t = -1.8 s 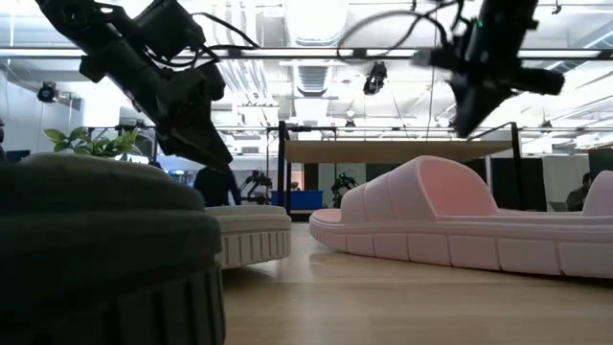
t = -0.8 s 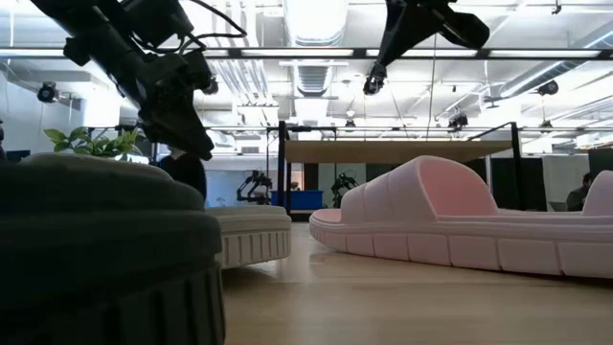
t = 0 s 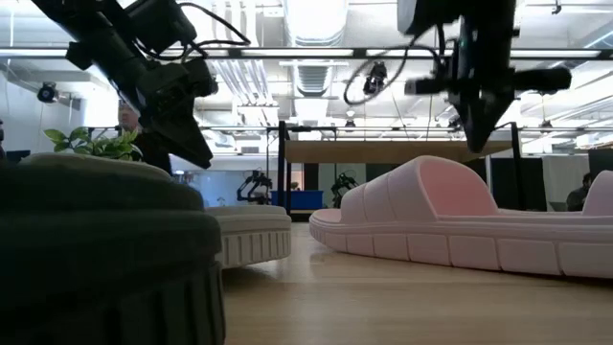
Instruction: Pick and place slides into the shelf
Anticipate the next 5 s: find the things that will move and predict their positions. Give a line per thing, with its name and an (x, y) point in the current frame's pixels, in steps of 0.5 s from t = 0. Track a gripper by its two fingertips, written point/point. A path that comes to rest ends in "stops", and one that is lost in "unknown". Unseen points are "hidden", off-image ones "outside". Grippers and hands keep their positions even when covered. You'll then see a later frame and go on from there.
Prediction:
robot's right gripper: (476, 154)/(476, 154) (481, 197)/(481, 197) (474, 216)/(474, 216) (477, 224)/(477, 224) (490, 213)/(491, 213) (468, 215)/(468, 215) (451, 201)/(457, 199) (446, 160)/(460, 155) (451, 151)/(463, 148) (438, 179)/(439, 179) (411, 174)/(411, 174)

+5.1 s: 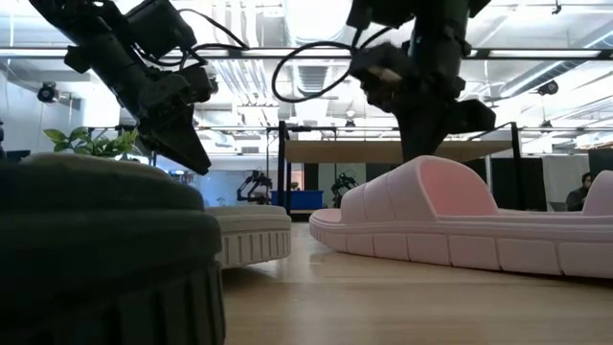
black slide sandal: (101, 251) (101, 251) (101, 251) (101, 251) (101, 251) (101, 251) (101, 251) (101, 251) (107, 250) (146, 206) (235, 63)
beige slide sandal: (153, 216) (153, 216) (153, 216) (153, 216) (153, 216) (153, 216) (153, 216) (153, 216) (153, 216) (161, 213) (187, 206)
robot's left gripper: (204, 173)/(207, 167) (204, 173)/(207, 167) (198, 173)/(201, 161) (230, 94)/(234, 66) (199, 69)/(199, 35) (120, 79)/(108, 43) (79, 62)/(57, 20) (64, 52)/(38, 8) (57, 78)/(31, 38) (56, 96)/(30, 58) (56, 92)/(31, 54)
robot's right gripper: (413, 171)/(413, 171) (397, 157)/(397, 158) (357, 136)/(357, 136) (348, 111)/(348, 112) outside/(316, 23) outside outside outside outside outside outside

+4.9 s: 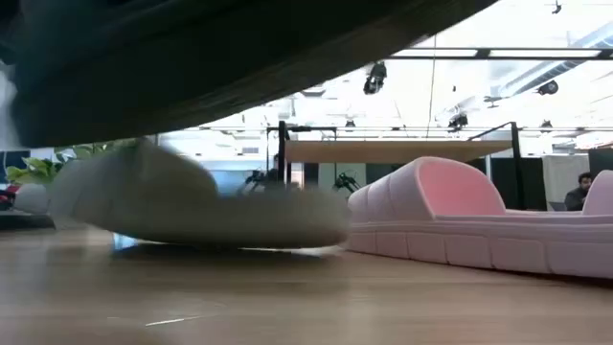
black slide sandal: (201, 53) (369, 103) (413, 127) (427, 159) (440, 188) hidden hidden hidden hidden hidden hidden
beige slide sandal: (190, 203) (175, 217) stops
robot's left gripper: (56, 93)/(31, 55) (57, 91)/(33, 53) (57, 87)/(34, 48) (56, 95)/(34, 56) (62, 104)/(42, 67) (62, 109)/(42, 73) (63, 107)/(43, 71) (87, 112)/(72, 80) (140, 130)/(140, 111) (150, 151)/(152, 136) (155, 162)/(158, 149)
robot's right gripper: (182, 11)/(184, 12) (292, 75)/(293, 76) (350, 120)/(350, 121) (366, 160)/(366, 161) (388, 171)/(389, 171) (398, 182)/(423, 191) (383, 152)/(401, 152) (424, 151)/(420, 147) (420, 167)/(411, 159) (412, 182)/(403, 173) (404, 197)/(396, 187)

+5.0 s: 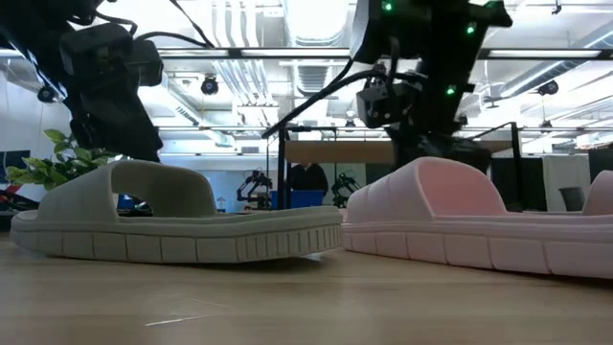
robot's left gripper: (155, 162)/(158, 149) (155, 167)/(158, 154) (155, 167)/(158, 154) (154, 167)/(157, 154) (154, 167)/(157, 154) (153, 167)/(156, 155) (155, 166)/(157, 153) (155, 165)/(158, 152) (154, 166)/(159, 151) (179, 142)/(184, 122) (205, 133)/(213, 112)
robot's right gripper: (404, 197)/(396, 187) (409, 190)/(409, 190) (424, 180)/(424, 179) (424, 187)/(425, 177) (428, 173)/(429, 162) (484, 201)/(484, 201) (439, 220)/(439, 220) (418, 204)/(418, 203) (443, 175)/(443, 175) (521, 149)/(521, 149) (472, 194)/(472, 194)

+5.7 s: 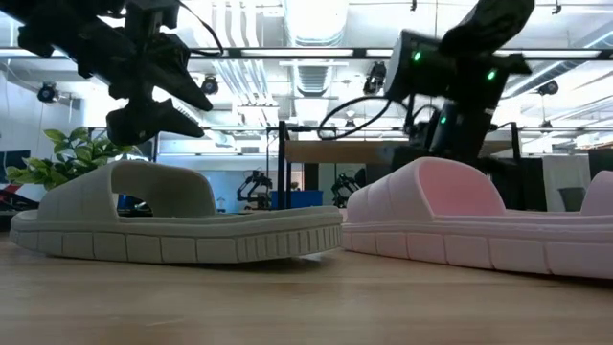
robot's left gripper: (201, 134)/(209, 112) (201, 134)/(208, 112) (201, 134)/(208, 112) (201, 134)/(209, 112) (202, 134)/(209, 112) (207, 150)/(215, 128) (223, 151)/(230, 126) (224, 148)/(230, 122) (225, 144)/(232, 119) (240, 106)/(245, 78) (252, 50)/(254, 20)
robot's right gripper: (426, 223)/(426, 223) (416, 219)/(417, 219) (415, 217)/(416, 217) (415, 171)/(416, 171) (465, 134)/(466, 136) (490, 146)/(500, 164) (452, 92)/(462, 103) (454, 61)/(465, 68) (480, 99)/(493, 104) (482, 90)/(493, 94) (494, 67)/(499, 68)

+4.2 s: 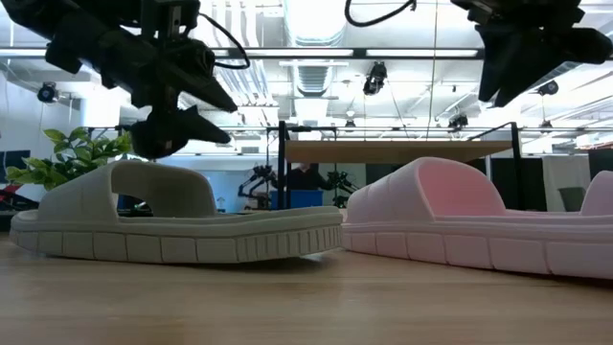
robot's left gripper: (227, 139)/(234, 113) (250, 76)/(254, 46) (252, 53)/(255, 22) (253, 59)/(256, 29) (245, 77)/(249, 49) (240, 88)/(244, 61) (241, 89)/(245, 63) (241, 91)/(246, 65) (242, 91)/(246, 66) (239, 96)/(244, 71) (240, 96)/(244, 71)
robot's right gripper: (485, 102)/(497, 106) (489, 77)/(499, 79) (484, 67)/(484, 68) (502, 90)/(502, 90) (510, 119)/(510, 119) (491, 116)/(494, 116) (475, 126)/(491, 124) (476, 140)/(489, 137) (479, 142)/(487, 140) stops

